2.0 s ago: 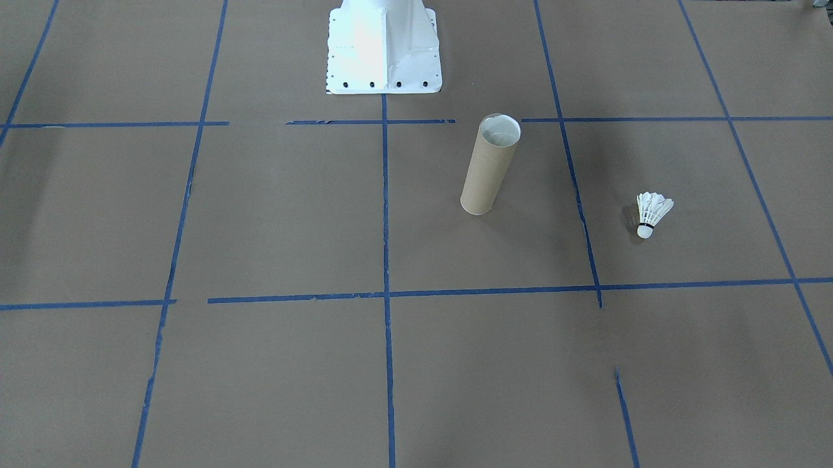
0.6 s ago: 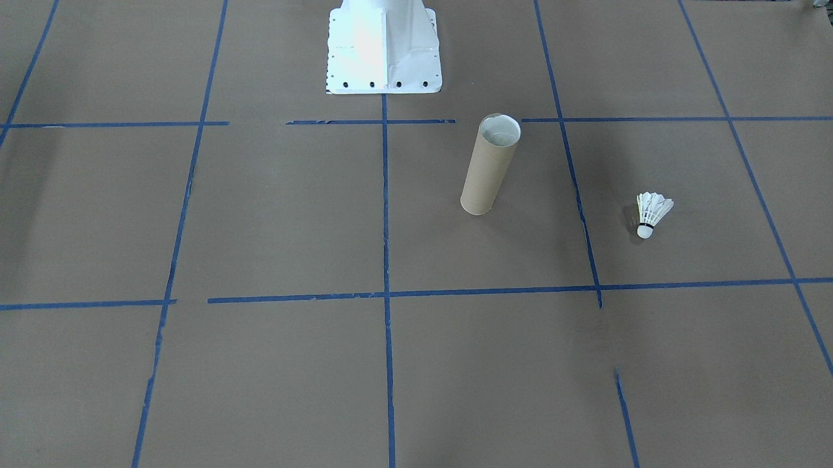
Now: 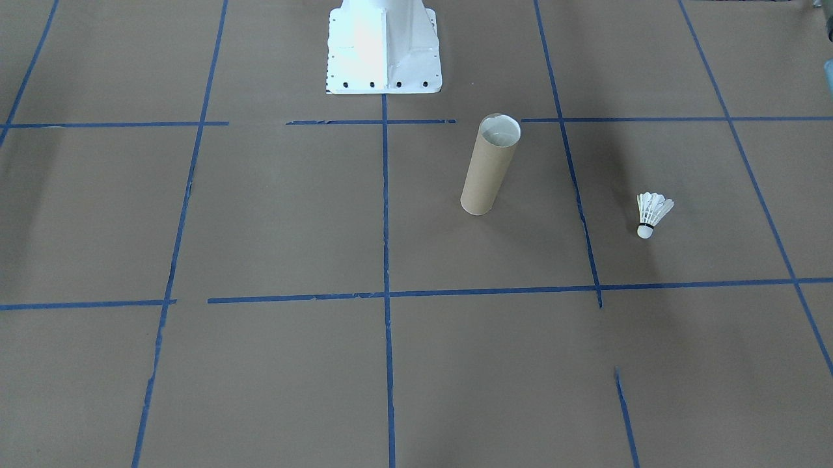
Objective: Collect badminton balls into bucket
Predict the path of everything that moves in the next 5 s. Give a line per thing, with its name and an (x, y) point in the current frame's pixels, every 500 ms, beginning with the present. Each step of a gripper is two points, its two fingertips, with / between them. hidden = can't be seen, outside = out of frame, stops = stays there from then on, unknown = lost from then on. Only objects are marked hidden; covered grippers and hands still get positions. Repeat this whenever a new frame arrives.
white badminton shuttlecock: (652, 212) (652, 212) (652, 212) (652, 212) (652, 212) (649, 210) (645, 207) (645, 185) (645, 154) (642, 127) (635, 106)
black robot gripper: outside outside outside (664, 195)/(671, 198) (659, 200)/(665, 203) (655, 197)/(661, 199) (651, 193)/(656, 196) (649, 170)/(654, 173) (648, 139)/(653, 141) (641, 111)/(646, 113) (627, 87)/(633, 89)

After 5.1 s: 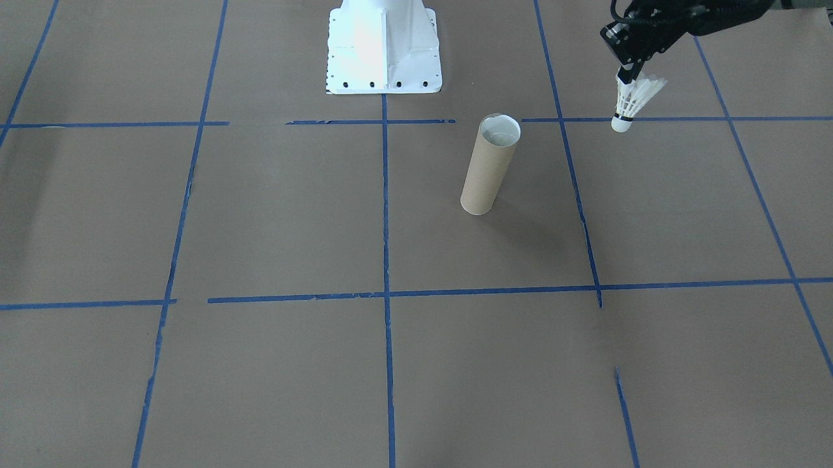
white badminton shuttlecock: (633, 100) (596, 101) (559, 101) (526, 102) (517, 103) (511, 112) (506, 121) (499, 132) stops
black robot gripper: (623, 81)/(629, 82) (584, 84)/(590, 85) (545, 87)/(551, 87) (510, 90)/(517, 90) (502, 92)/(510, 92) (498, 99)/(507, 99) (500, 108)/(522, 105) (519, 122)/(580, 110) (631, 165)/(701, 162) outside outside

